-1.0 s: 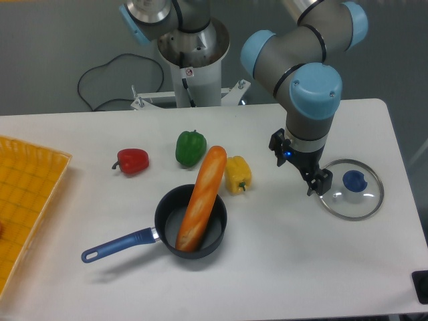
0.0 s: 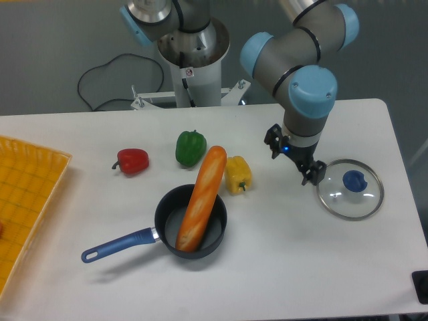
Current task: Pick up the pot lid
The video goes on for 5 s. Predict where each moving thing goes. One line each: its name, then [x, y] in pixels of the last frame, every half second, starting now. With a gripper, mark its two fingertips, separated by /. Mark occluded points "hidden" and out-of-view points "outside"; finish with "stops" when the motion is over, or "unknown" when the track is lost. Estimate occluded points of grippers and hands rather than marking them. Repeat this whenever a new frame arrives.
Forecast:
glass pot lid with blue knob: [350, 189] [350, 189] [350, 189] [350, 189] [350, 189] [350, 189] [350, 189] [350, 189] [350, 188] [347, 187] [336, 187]
gripper: [304, 182]/[276, 158] [343, 164]/[310, 148] [371, 174]/[340, 152] [372, 183]/[353, 154] [371, 189]/[356, 159] [367, 194]/[352, 164] [364, 195]/[349, 165] [360, 194]/[349, 170] [356, 188]/[351, 178] [357, 185]/[353, 178] [341, 186]/[337, 179]

